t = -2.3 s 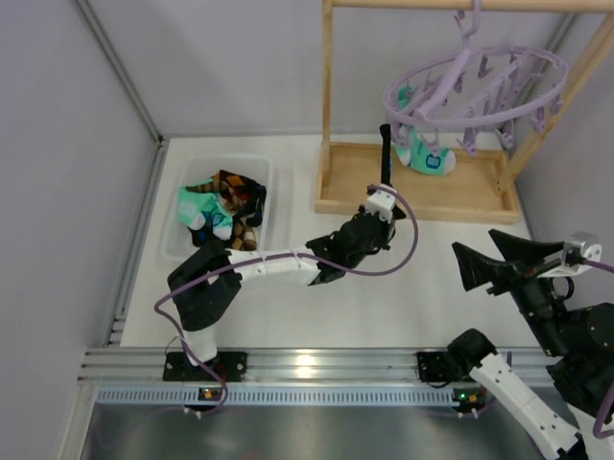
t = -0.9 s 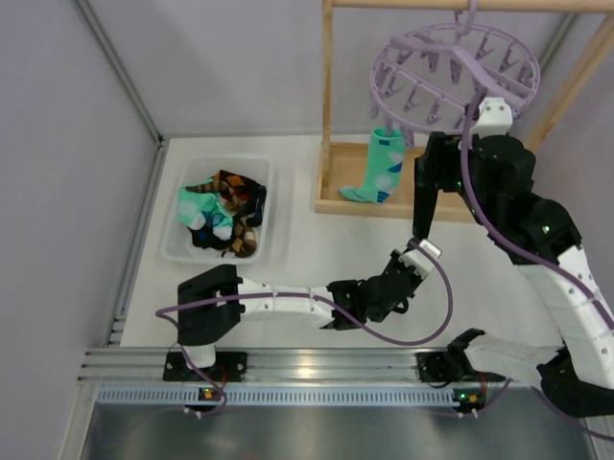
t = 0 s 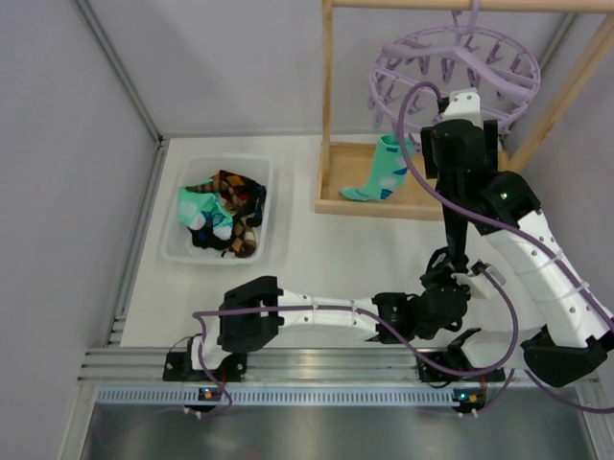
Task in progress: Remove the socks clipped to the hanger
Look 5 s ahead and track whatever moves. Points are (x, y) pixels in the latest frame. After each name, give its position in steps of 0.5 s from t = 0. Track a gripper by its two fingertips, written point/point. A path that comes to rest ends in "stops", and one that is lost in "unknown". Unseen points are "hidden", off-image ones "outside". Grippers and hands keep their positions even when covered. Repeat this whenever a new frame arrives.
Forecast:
black sock: (455, 213) (457, 213) (442, 226) (372, 251) (270, 198) (202, 171) (208, 167) (218, 165) (234, 176) (244, 184) (244, 189)
clear plastic bin: (218, 209) (218, 209) (218, 209) (218, 209) (218, 209) (220, 209) (222, 210) (230, 213) stops
robot's left gripper: (451, 262)/(451, 263) (454, 263)/(454, 263) (457, 267)/(457, 268) (404, 273)/(405, 274) (259, 184)/(259, 184) (204, 161)/(205, 161) (254, 203)/(254, 203) (260, 198)/(260, 198) (251, 176)/(251, 176) (251, 161)/(251, 161) (240, 198)/(241, 197)
robot's right gripper: (444, 155)/(482, 151) (444, 150)/(476, 147) (453, 143)/(462, 142) (438, 149)/(469, 148) (453, 165)/(493, 167) (457, 183)/(497, 184) (447, 194)/(487, 194) (448, 196)/(487, 195) (445, 197)/(485, 196) (443, 198)/(482, 196) (439, 200)/(478, 197)

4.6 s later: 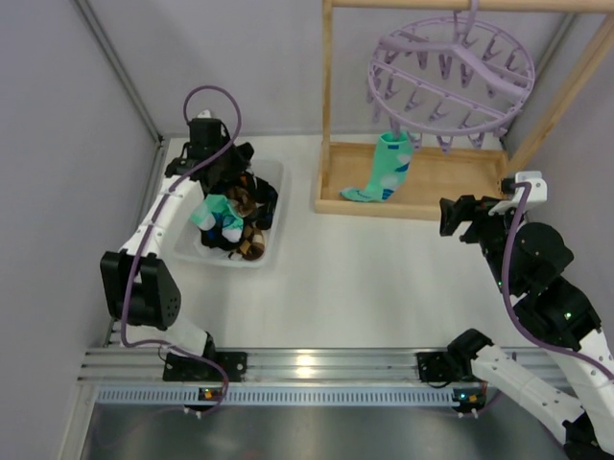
black sock: (246, 185) (241, 189) (224, 183) (216, 179) (208, 175) stops
teal patterned sock: (383, 172) (383, 172) (383, 172) (383, 172) (383, 172) (383, 172) (384, 172) (390, 170) (377, 186) (389, 209) (410, 208)
clear plastic bin: (230, 213) (227, 211) (207, 206) stops
robot's left gripper: (247, 165)/(247, 165) (240, 203)/(240, 202) (215, 201)/(222, 193) (208, 193)/(232, 172) (225, 184)/(256, 171) (332, 183)/(351, 196) (374, 178)/(387, 191) (389, 181)/(389, 181) (370, 186)/(370, 186) (393, 242)/(393, 242) (404, 244)/(404, 244)
robot's right gripper: (443, 198)/(482, 196) (439, 200)/(477, 197) (438, 201)/(476, 197) (437, 201)/(475, 198) (442, 204)/(486, 201) (451, 225)/(494, 217) (441, 241)/(479, 224) (432, 242)/(470, 223) (430, 221)/(469, 209) (401, 173)/(440, 167) (415, 145)/(449, 143)

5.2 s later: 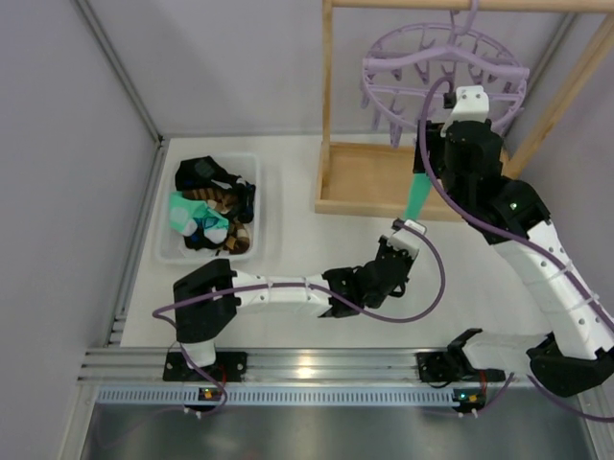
teal patterned sock: (414, 205) (423, 209) (426, 211) (416, 225) (389, 262) (290, 221) (225, 200) (226, 206) stops
robot's left gripper: (409, 246)/(409, 246) (416, 252)/(416, 252) (422, 254)/(422, 254) (421, 256)/(421, 256) (387, 262)/(387, 262) (276, 199)/(276, 199) (197, 175)/(197, 175) (209, 209)/(209, 209) (190, 203)/(207, 191) (175, 191)/(209, 177) (154, 237)/(194, 231)
robot's right gripper: (423, 147)/(456, 145) (422, 151)/(452, 148) (424, 149)/(451, 146) (432, 144)/(441, 143) (417, 155)/(449, 152) (434, 178)/(481, 179) (436, 192)/(481, 193) (437, 197)/(482, 197) (433, 198)/(478, 197) (435, 208)/(479, 208) (443, 230)/(487, 229)

